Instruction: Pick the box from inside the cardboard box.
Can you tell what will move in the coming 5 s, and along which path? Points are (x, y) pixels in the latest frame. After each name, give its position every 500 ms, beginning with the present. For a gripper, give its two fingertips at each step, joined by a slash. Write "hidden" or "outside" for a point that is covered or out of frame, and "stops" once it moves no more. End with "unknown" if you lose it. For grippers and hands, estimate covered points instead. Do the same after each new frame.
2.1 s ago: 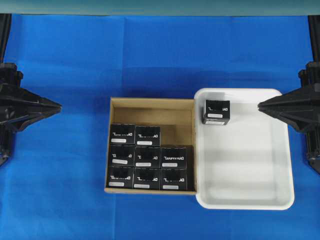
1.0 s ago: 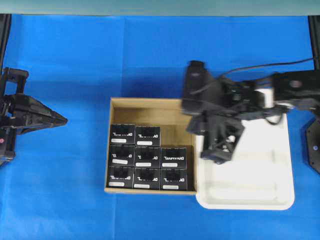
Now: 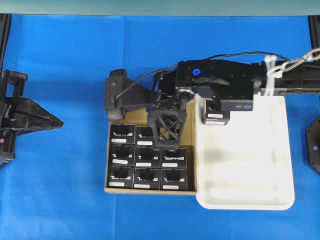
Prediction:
small black box with white label: (148, 136) (148, 136) (148, 136) (148, 136) (148, 133) (149, 128) (149, 128) (148, 129) (148, 130) (148, 130) (150, 125)
right gripper: (160, 114)/(161, 144) (154, 115)/(154, 143) (150, 119)/(150, 145) (149, 123)/(149, 146) (149, 123)/(149, 143) (149, 118)/(149, 137) (149, 118)/(149, 138) (149, 119)/(149, 139) (149, 121)/(149, 141) (149, 122)/(149, 143) (151, 116)/(151, 137)

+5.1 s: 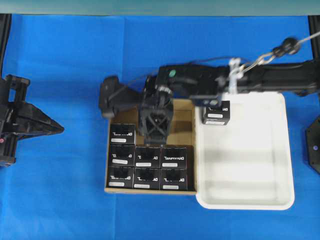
small black box with white label: (150, 124) (179, 97) (231, 103) (250, 111) (245, 111) stops
left gripper: (64, 128)/(64, 131) (63, 128)/(63, 131) (63, 128)/(63, 131) (64, 128)/(64, 131) (65, 127)/(65, 130) (65, 127)/(65, 130) (65, 127)/(65, 130) (65, 127)/(65, 130) (65, 127)/(65, 129) (61, 123)/(61, 126) (58, 119)/(58, 121)
right gripper: (151, 115)/(151, 136) (180, 88)/(180, 109) (233, 93)/(233, 114) (252, 101)/(252, 122) (247, 100)/(247, 122) (245, 100)/(244, 123) (243, 100)/(242, 123) (237, 87)/(235, 113) (229, 74)/(228, 104) (217, 86)/(217, 122) (209, 84)/(207, 122)

